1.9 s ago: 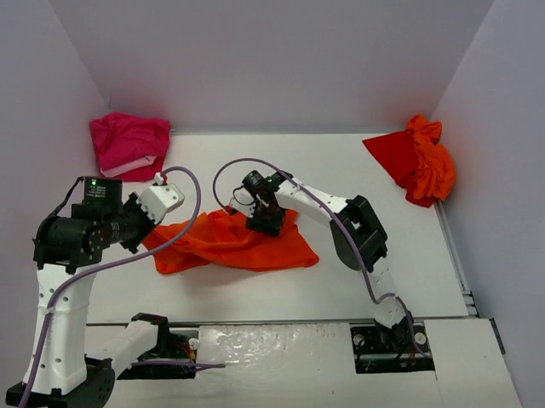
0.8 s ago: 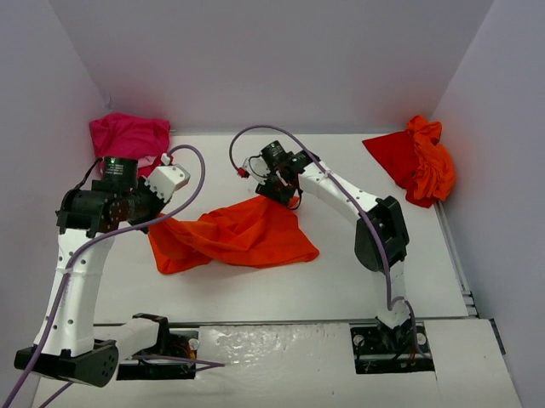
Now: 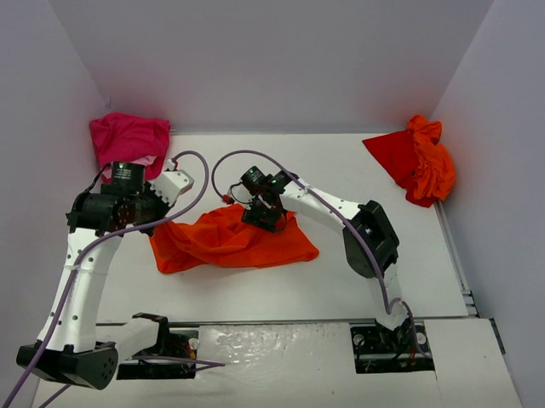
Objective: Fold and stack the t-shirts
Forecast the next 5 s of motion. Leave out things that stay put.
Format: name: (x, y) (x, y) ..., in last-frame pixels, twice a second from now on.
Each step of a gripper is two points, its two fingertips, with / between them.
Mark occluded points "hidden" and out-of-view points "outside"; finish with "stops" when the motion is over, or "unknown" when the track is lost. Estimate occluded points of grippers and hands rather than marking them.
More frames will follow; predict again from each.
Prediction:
orange t-shirt: (233, 239) (233, 239) (233, 238) (233, 238) (230, 181) (236, 163) (230, 208) (238, 242) (240, 250) stops
left gripper: (156, 226)/(158, 224) (156, 227)/(159, 225) (156, 228)/(159, 226) (157, 229)/(159, 226) (124, 167)/(126, 165) (91, 138)/(93, 137) (75, 163)/(78, 161) (149, 182)/(151, 180) (176, 187)/(178, 185) (182, 188)/(184, 186) (184, 191)/(187, 189)
right gripper: (243, 222)/(273, 231) (246, 221)/(272, 231) (249, 219)/(270, 230) (252, 218)/(270, 229) (302, 144)/(310, 149) (345, 121)/(348, 123) (354, 154)/(360, 160) (310, 182)/(331, 200) (282, 215)/(306, 235) (269, 239)/(293, 258) (264, 254)/(290, 273)

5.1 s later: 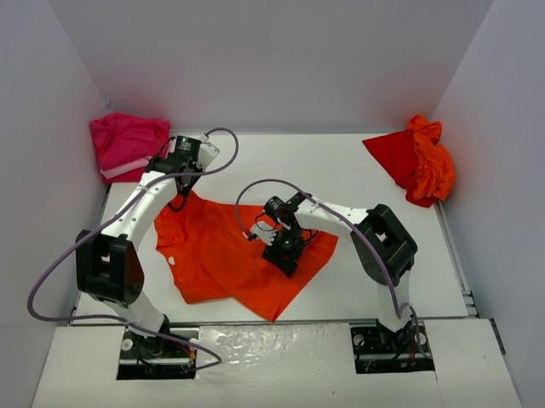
right gripper: (263, 258)/(290, 277) (260, 254)/(287, 270) (260, 256)/(288, 271) (260, 253)/(288, 269) (260, 250)/(289, 265) (259, 251)/(288, 266) (259, 250)/(288, 265) (260, 248)/(288, 262) (268, 245)/(283, 252) (280, 223)/(285, 226) (265, 230)/(292, 244)

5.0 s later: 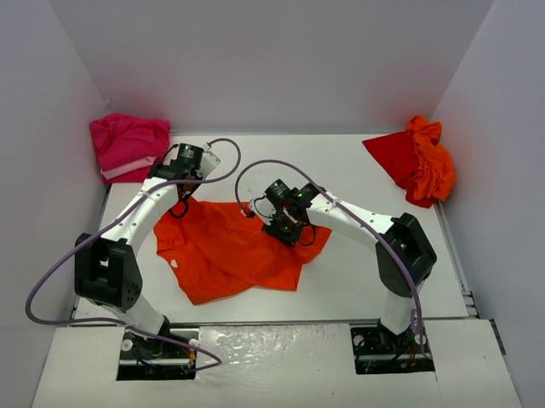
orange t-shirt: (235, 245) (235, 245) (235, 245) (235, 245) (235, 245) (237, 240) (242, 212) (236, 160) (248, 141) (247, 196) (248, 226)
left gripper: (186, 198)/(189, 196) (186, 198)/(189, 196) (186, 198)/(189, 196) (187, 198)/(189, 196) (187, 198)/(190, 196) (187, 194)/(189, 192) (174, 165)/(177, 163) (116, 119)/(119, 117) (40, 122)/(42, 121) (125, 134)/(128, 132) (185, 141)/(187, 139)
right gripper: (264, 231)/(292, 246) (262, 231)/(292, 246) (264, 230)/(293, 244) (266, 226)/(295, 241) (270, 223)/(296, 238) (286, 216)/(292, 219) (308, 163)/(312, 165) (338, 117)/(341, 118) (400, 89)/(403, 92) (357, 125)/(359, 127) (327, 147)/(329, 149)

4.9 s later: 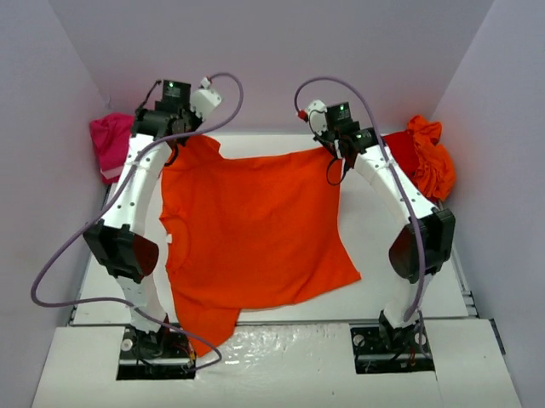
orange t-shirt: (246, 233) (255, 205) (258, 202) (256, 210) (255, 213) (255, 213) (255, 213) (257, 212) stops
left gripper: (182, 142)/(185, 140) (191, 137)/(194, 136) (190, 147)/(192, 145) (188, 181)/(205, 170) (187, 193)/(205, 182) (191, 172)/(195, 171) (196, 179)/(200, 178) (193, 180)/(196, 179) (187, 179)/(192, 176) (183, 171)/(198, 150) (183, 187)/(204, 161)
right gripper: (328, 150)/(330, 151) (324, 141)/(327, 142) (323, 150)/(326, 152) (312, 172)/(328, 182) (312, 173)/(331, 186) (320, 161)/(326, 163) (313, 174)/(317, 175) (318, 175)/(323, 176) (327, 169)/(333, 173) (316, 158)/(332, 175) (322, 147)/(341, 173)

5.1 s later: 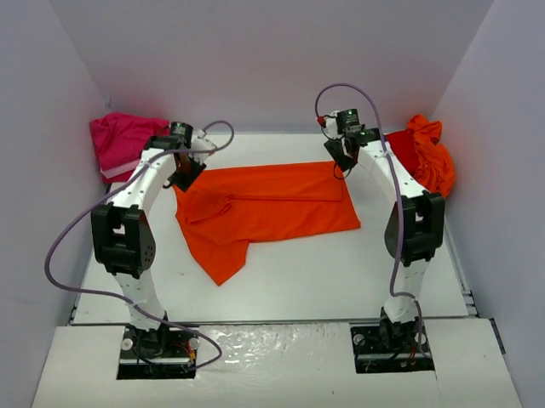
left gripper: (184, 191)/(205, 166) (198, 245)/(229, 227) (203, 283)/(238, 276) (210, 285)/(244, 279) (211, 289)/(245, 283) (212, 292)/(246, 286) (213, 291)/(244, 286) (218, 282)/(222, 281) (211, 251)/(214, 251) (206, 248)/(209, 248) (205, 248)/(209, 248)
right gripper: (324, 145)/(344, 172) (332, 176)/(353, 203) (339, 177)/(358, 206) (341, 175)/(359, 205) (341, 175)/(359, 205) (341, 175)/(359, 205) (341, 175)/(359, 205) (341, 178)/(358, 207) (333, 193)/(355, 219) (323, 213)/(351, 232) (321, 217)/(350, 233)

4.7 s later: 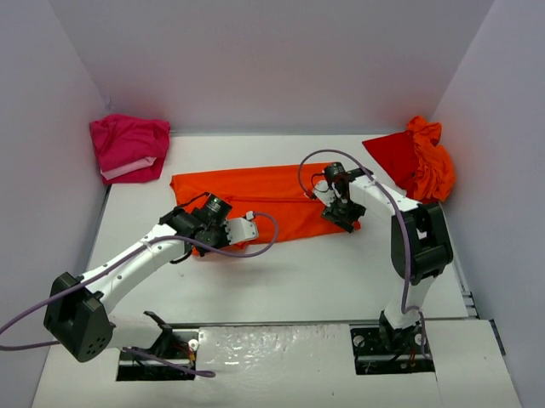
orange t-shirt: (261, 206) (261, 206) (262, 206) (263, 206) (260, 211) (256, 216) (256, 216) (256, 208) (253, 205) (252, 207) (250, 208)
left gripper: (205, 248)/(209, 248) (205, 247)/(209, 247) (203, 245)/(206, 245) (200, 243)/(203, 243) (197, 238)/(200, 238) (194, 231)/(197, 231) (190, 219)/(193, 219) (188, 201)/(191, 200) (191, 187)/(195, 186) (189, 187)/(205, 179) (179, 185)/(206, 169)
right gripper: (322, 216)/(351, 233) (321, 217)/(350, 233) (329, 222)/(348, 231) (338, 226)/(345, 230) (336, 220)/(340, 222) (330, 210)/(334, 212) (331, 201)/(335, 202) (333, 187)/(336, 189) (325, 176)/(329, 178) (314, 175)/(329, 183) (309, 163)/(334, 180)

